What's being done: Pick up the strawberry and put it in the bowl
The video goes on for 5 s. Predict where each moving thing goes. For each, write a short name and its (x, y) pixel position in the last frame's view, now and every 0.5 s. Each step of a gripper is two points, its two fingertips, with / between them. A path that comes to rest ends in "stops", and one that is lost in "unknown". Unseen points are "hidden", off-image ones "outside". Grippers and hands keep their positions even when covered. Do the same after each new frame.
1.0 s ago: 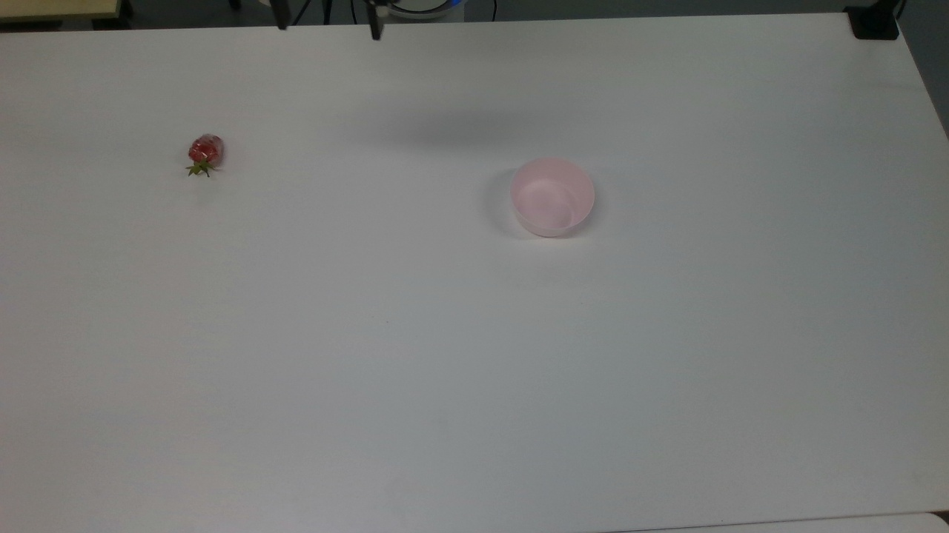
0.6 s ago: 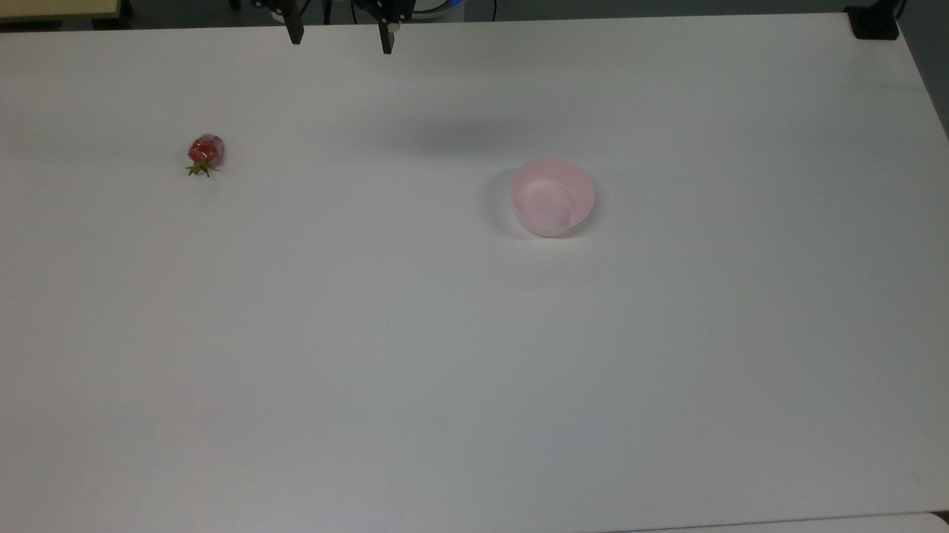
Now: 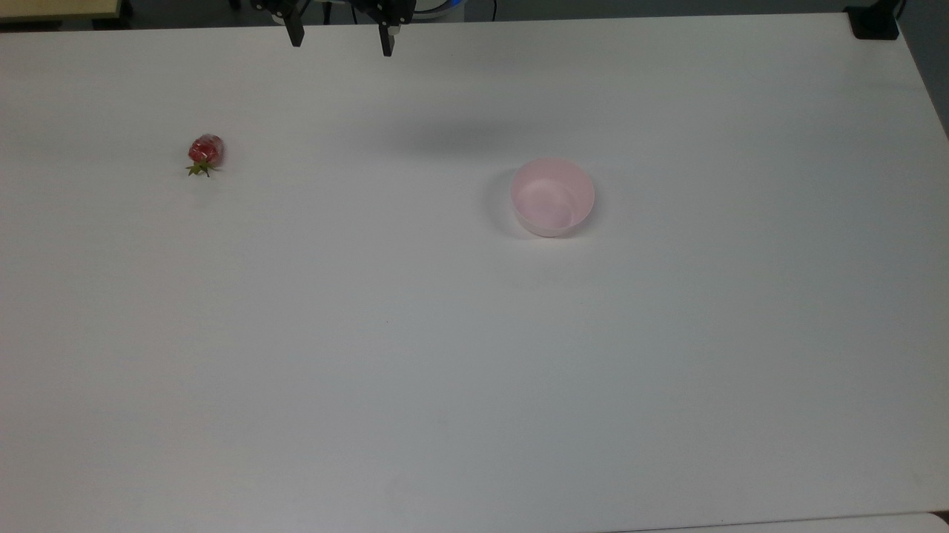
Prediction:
red strawberry: (206, 154) (206, 154) (206, 154) (206, 154) (205, 156) (212, 162) (335, 149) (510, 156) (543, 187) stops
black two-finger gripper: (297, 44)/(387, 55) (249, 40)/(340, 46) (159, 74)/(239, 79) (144, 109)/(213, 119) (169, 141)/(224, 157) (198, 153)/(229, 168) (319, 148)/(353, 158) (494, 159)/(528, 165) (523, 190)/(561, 196) (500, 180)/(569, 193) (403, 111)/(480, 136)

